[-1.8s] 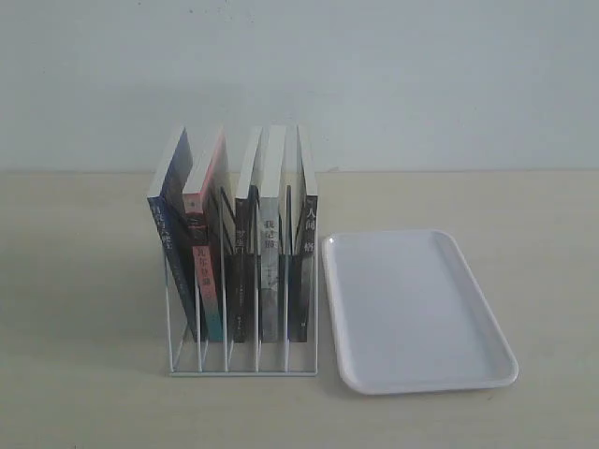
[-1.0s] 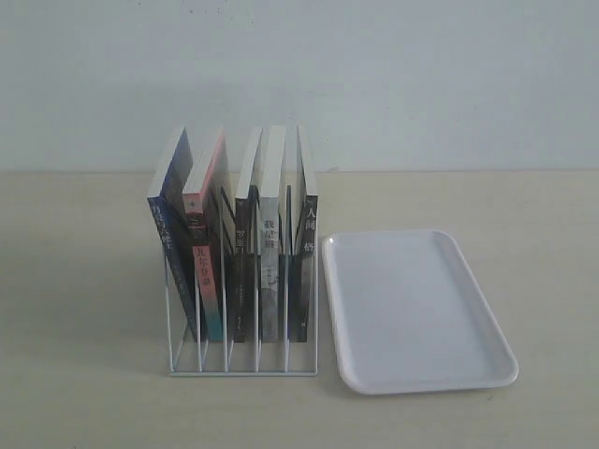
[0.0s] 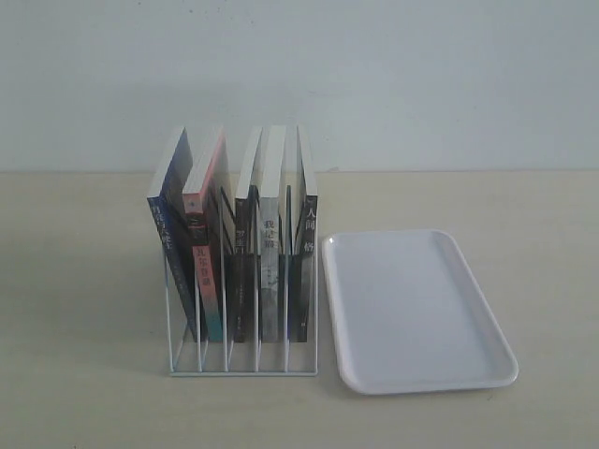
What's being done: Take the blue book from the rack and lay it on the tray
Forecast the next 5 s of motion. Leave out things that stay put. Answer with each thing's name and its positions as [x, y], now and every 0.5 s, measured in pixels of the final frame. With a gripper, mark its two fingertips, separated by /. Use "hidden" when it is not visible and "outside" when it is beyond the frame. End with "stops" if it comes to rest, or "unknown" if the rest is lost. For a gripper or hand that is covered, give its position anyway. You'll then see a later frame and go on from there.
pink and teal book: [209, 234] [209, 234] [209, 234] [209, 234] [209, 234] [209, 234] [209, 234] [210, 234] [210, 234] [205, 221] [199, 202]
black robot gripper: outside outside outside [104, 178]/[114, 178] [175, 145]/[189, 146] [179, 151]/[203, 154] [182, 157]/[217, 162] [188, 168]/[227, 174] [196, 172]/[225, 175] [191, 152]/[214, 155] [180, 126]/[202, 130]

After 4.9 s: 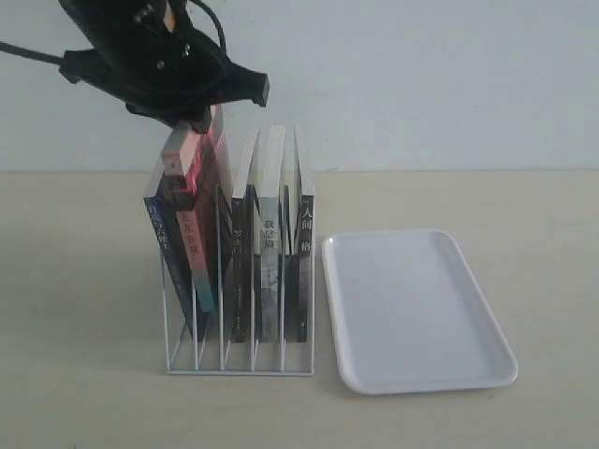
pink and teal book: [199, 204] [198, 195] [196, 187] [199, 203] [206, 237] [204, 246] stops
black robot gripper: [181, 128]/[202, 132] [179, 118]/[201, 122] [178, 108]/[201, 112] [184, 123]/[211, 128] [195, 155]/[228, 159] [209, 147]/[250, 152] [285, 126]/[329, 128] [304, 149]/[347, 152] [291, 155]/[333, 157] [294, 172]/[334, 174] [292, 186]/[330, 187]

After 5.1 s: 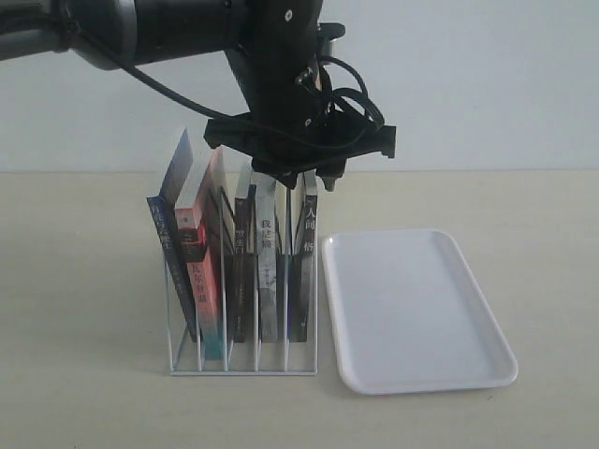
white book with black spine: [305, 234] [304, 234] [303, 234] [300, 218] [298, 199] [296, 180] [289, 162] [292, 199] [296, 227] [297, 236] [298, 238]
black robot gripper: [291, 189]/[329, 191] [293, 185]/[327, 187] [294, 181]/[325, 183] [292, 160]/[318, 162] [288, 135]/[310, 136] [284, 109]/[302, 110] [270, 90]/[291, 90] [280, 130]/[299, 131] [290, 168]/[308, 170] [295, 181]/[312, 183] [289, 167]/[313, 169]

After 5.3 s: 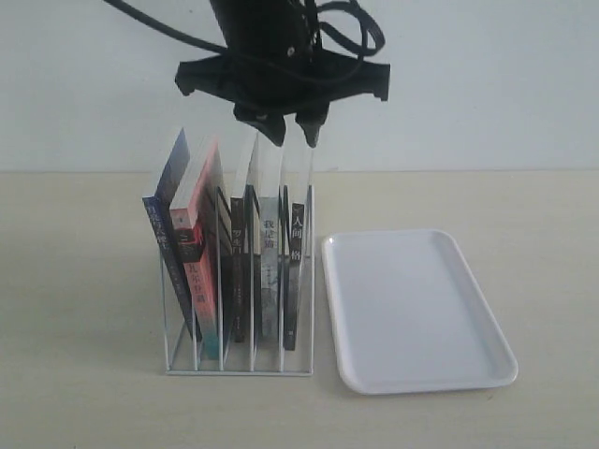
black robot gripper: [279, 146]/[313, 147] [200, 90]/[238, 94] [116, 134]/[153, 140] [107, 129]/[143, 134] [102, 128]/[138, 132] [137, 146]/[169, 150] [154, 148]/[185, 151] [146, 149]/[177, 152] [143, 151]/[174, 153] [153, 152]/[183, 153] [154, 151]/[184, 153]

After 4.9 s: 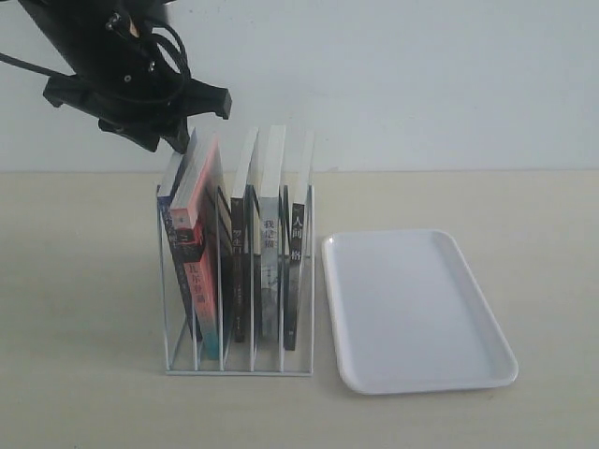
blue book: [184, 232] [179, 232] [178, 232] [178, 232] [178, 232] [177, 232] [174, 229] [165, 199] [146, 132] [112, 72] [103, 32]
black robot gripper: [153, 152]/[183, 153] [155, 150]/[185, 152] [155, 158]/[185, 159] [155, 166]/[184, 167] [155, 171]/[182, 173] [155, 172]/[178, 174] [151, 169]/[173, 170] [136, 137]/[158, 139] [103, 65]/[126, 67] [62, 0]/[84, 1] outside

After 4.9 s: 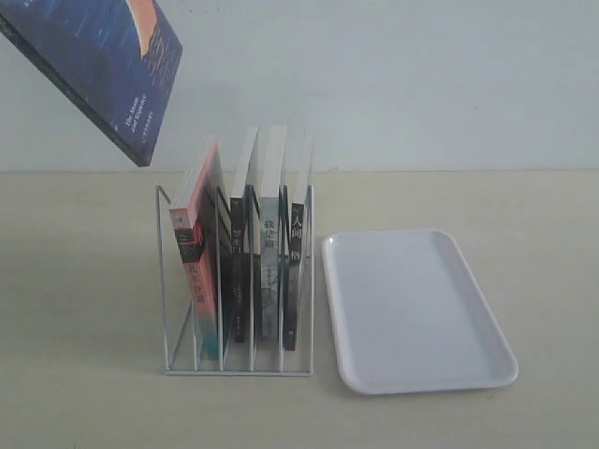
blue book: [86, 33] [169, 29] [247, 57] [305, 129] [388, 210] [449, 264] [436, 280] [430, 275] [442, 287] [451, 294] [451, 293]
black robot gripper: outside outside outside outside outside [446, 175]/[458, 181] [438, 204]/[449, 210] [433, 207]/[445, 211] [443, 216]/[455, 222] [449, 222]/[461, 228] [448, 221]/[459, 227]

